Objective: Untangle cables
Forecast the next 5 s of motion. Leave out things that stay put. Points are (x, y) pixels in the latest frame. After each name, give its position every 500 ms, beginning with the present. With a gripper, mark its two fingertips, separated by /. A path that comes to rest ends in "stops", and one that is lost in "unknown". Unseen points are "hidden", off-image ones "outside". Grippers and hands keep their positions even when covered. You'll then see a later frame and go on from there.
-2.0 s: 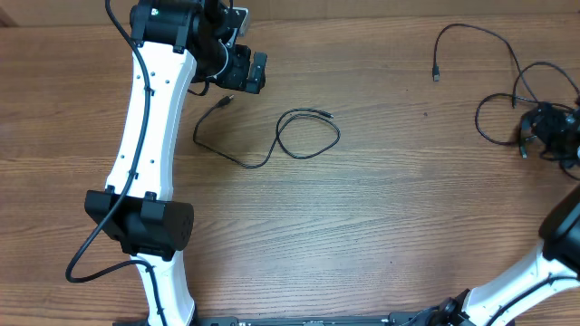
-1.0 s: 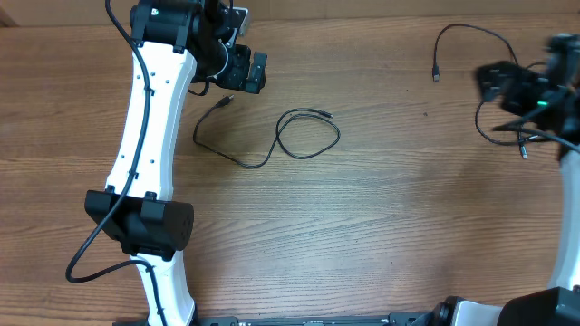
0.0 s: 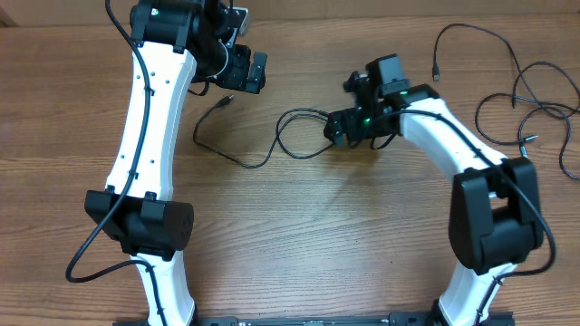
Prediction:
thin black USB cable: (275, 137) (275, 137) (275, 137) (274, 135) (278, 133) (327, 119) (423, 120) (504, 144) (527, 166) (531, 169) (532, 172)
robot's right gripper: (327, 133)/(360, 126) (322, 128)/(345, 122) (323, 126)/(343, 120) (326, 126)/(338, 123) (334, 128)/(334, 128) (365, 99)/(365, 99) (492, 110)/(492, 110) outside outside outside outside

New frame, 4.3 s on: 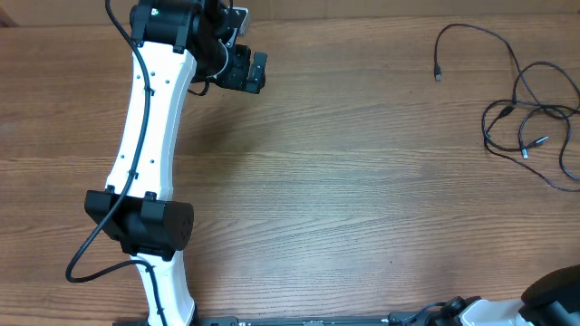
robot's left gripper: (217, 76)/(262, 83) (217, 76)/(262, 83) (217, 76)/(262, 83) (217, 76)/(262, 83) (217, 76)/(262, 83) (217, 76)/(262, 83) (217, 76)/(262, 83) (216, 74)/(262, 81) (214, 63)/(269, 79) (202, 129)/(258, 153) (159, 146)/(220, 154)
robot's right gripper: outside outside outside (470, 74)/(513, 89) (379, 82)/(418, 83) stops

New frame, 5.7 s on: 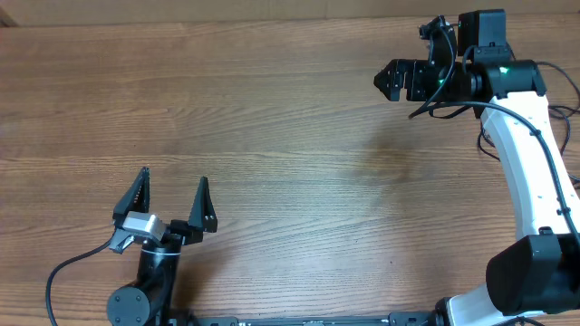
robot's left gripper: (152, 169)/(207, 178) (151, 194)/(197, 188) (149, 192)/(198, 190) stops
robot's right gripper: (378, 82)/(417, 83) (378, 82)/(417, 83) (378, 82)/(417, 83) (378, 82)/(417, 83) (378, 82)/(417, 83) (378, 82)/(417, 83) (378, 82)/(417, 83) (377, 83)/(416, 84) (394, 67)/(440, 62) (397, 135)/(445, 118) (391, 186)/(436, 168)

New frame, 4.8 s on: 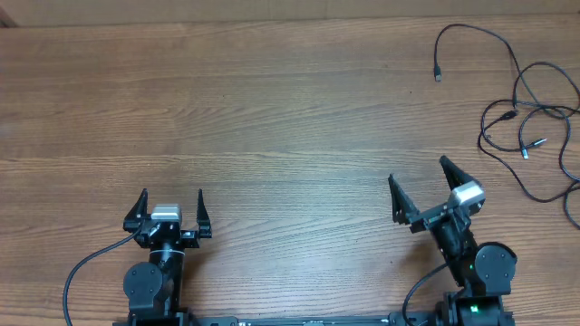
robot's right gripper: (393, 178)/(439, 159) (390, 195)/(434, 178) (407, 186)/(453, 179) (411, 184)/(458, 179) (411, 184)/(457, 179) (408, 186)/(456, 178) stops

